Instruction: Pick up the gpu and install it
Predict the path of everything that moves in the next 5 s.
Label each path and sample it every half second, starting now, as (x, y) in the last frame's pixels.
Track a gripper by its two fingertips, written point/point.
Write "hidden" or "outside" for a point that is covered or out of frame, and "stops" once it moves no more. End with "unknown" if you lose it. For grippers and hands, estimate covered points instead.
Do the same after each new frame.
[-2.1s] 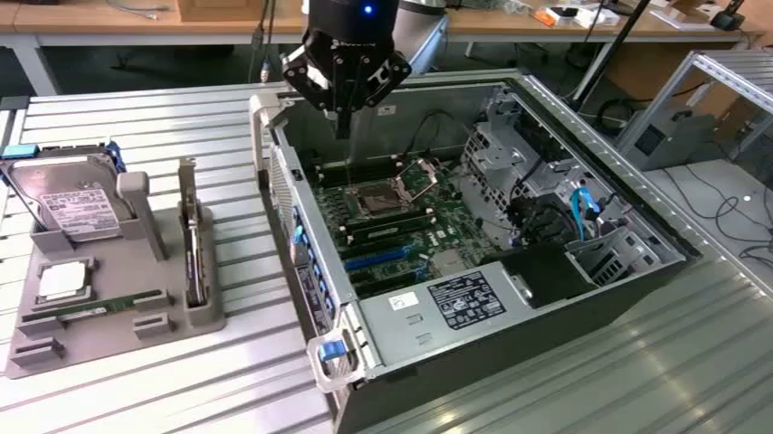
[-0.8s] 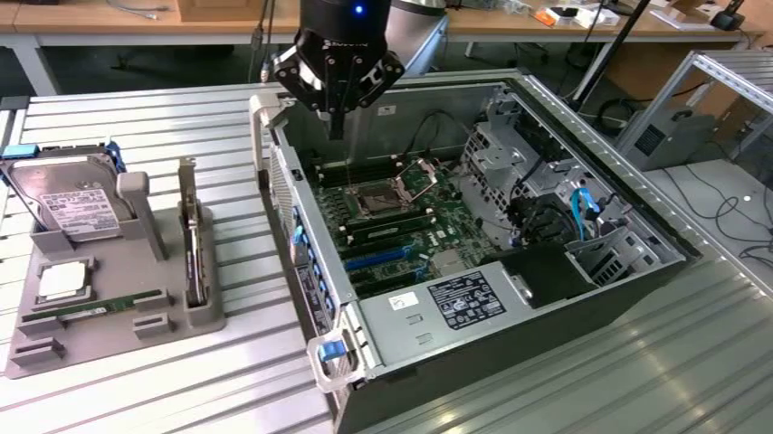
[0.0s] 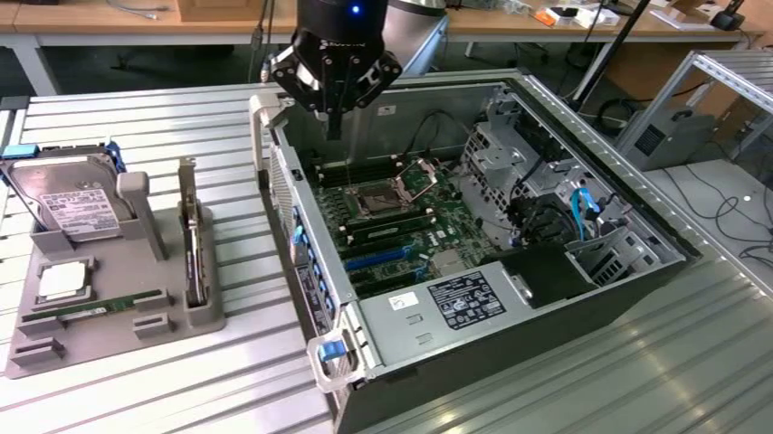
gripper: (332, 134)/(331, 134) (329, 134)/(328, 134) (326, 134)/(326, 134) (325, 134)/(324, 135) (323, 135)/(322, 135) (322, 135)/(321, 135) (320, 135)/(319, 135) (317, 135)/(317, 135) (315, 136)/(314, 136) stops

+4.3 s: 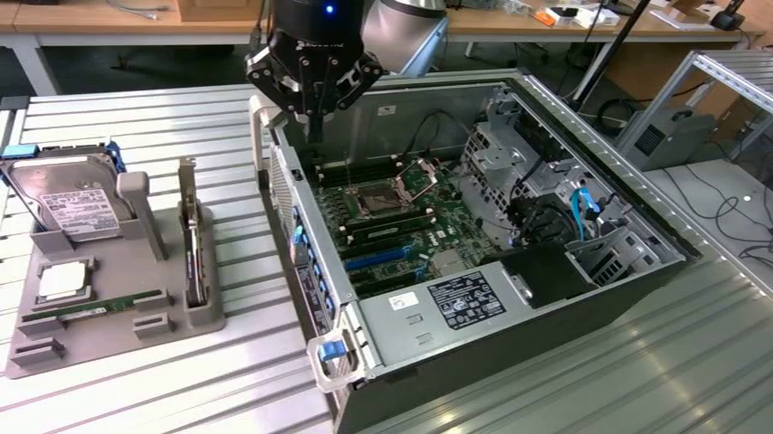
gripper: (313, 136)/(313, 136) (311, 136)/(310, 136) (309, 136)/(308, 136) (307, 136)/(307, 136) (305, 137)/(305, 137) (302, 137)/(302, 137) (299, 137)/(299, 137) (295, 138)/(294, 138) (290, 138)/(289, 138) (285, 139)/(285, 139) (280, 140)/(279, 140)

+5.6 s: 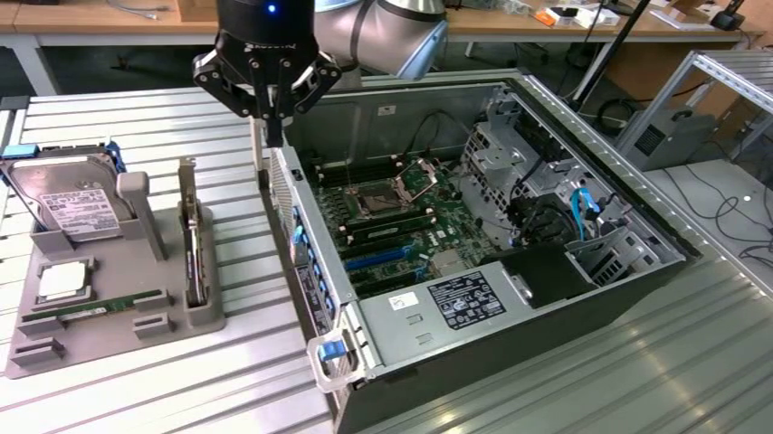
gripper: (274, 140)/(273, 140) (270, 141)/(270, 141) (266, 141)/(266, 141) (264, 141)/(263, 141) (262, 142)/(261, 142) (258, 142)/(258, 142) (256, 142)/(255, 142) (253, 143)/(252, 143) stops

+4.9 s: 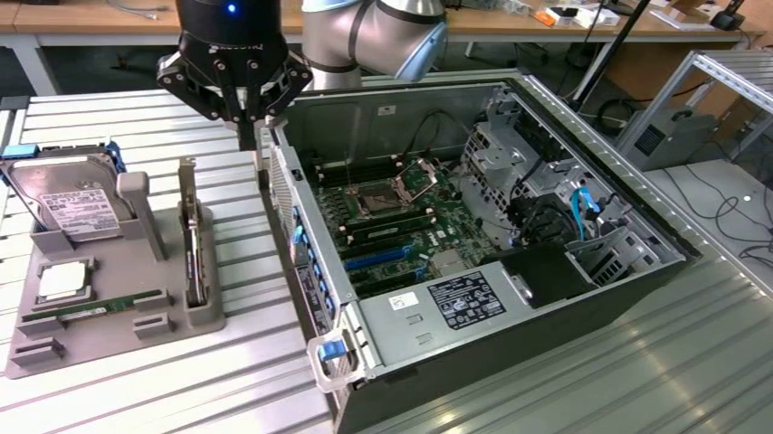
gripper: (248, 143)/(247, 143) (246, 144)/(245, 144) (245, 144)/(244, 144) (244, 144)/(243, 144) (242, 144)/(241, 144) (239, 144)/(239, 144) (236, 145)/(236, 145) (234, 145)/(233, 145) (228, 146)/(228, 146) (223, 146)/(223, 146) (218, 147)/(217, 147)

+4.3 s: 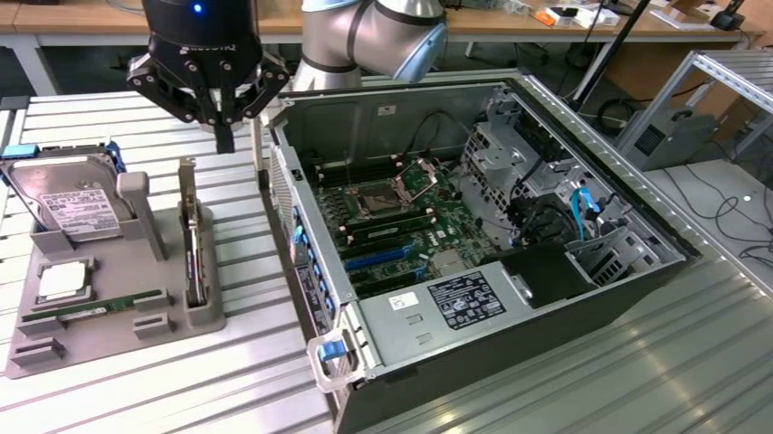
gripper: (225, 146)/(225, 146) (220, 147)/(219, 147) (215, 147)/(214, 147) (210, 148)/(209, 148) (204, 148)/(204, 148) (201, 149)/(201, 149) (200, 149)/(200, 149) (200, 149)/(200, 149) (206, 149)/(194, 149) (218, 147)/(182, 150) (218, 147)/(182, 150)

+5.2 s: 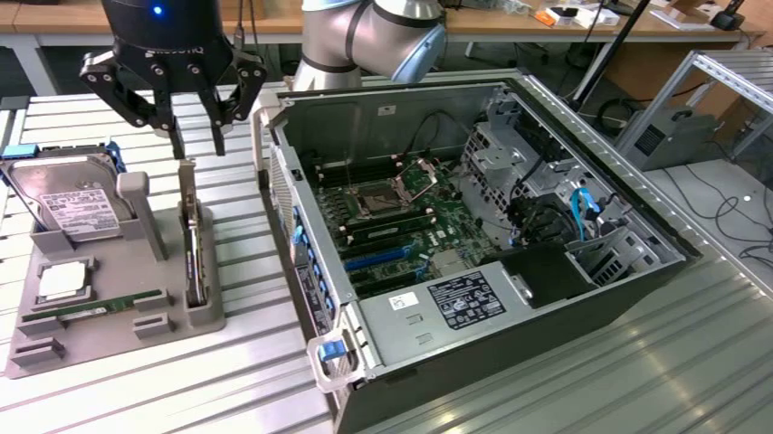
gripper: (218, 149)/(182, 151) (218, 151)/(182, 154) (218, 152)/(183, 155) (218, 154)/(183, 157) (219, 156)/(184, 159) (219, 157)/(184, 160) (219, 159)/(184, 162) (219, 161)/(185, 164) stops

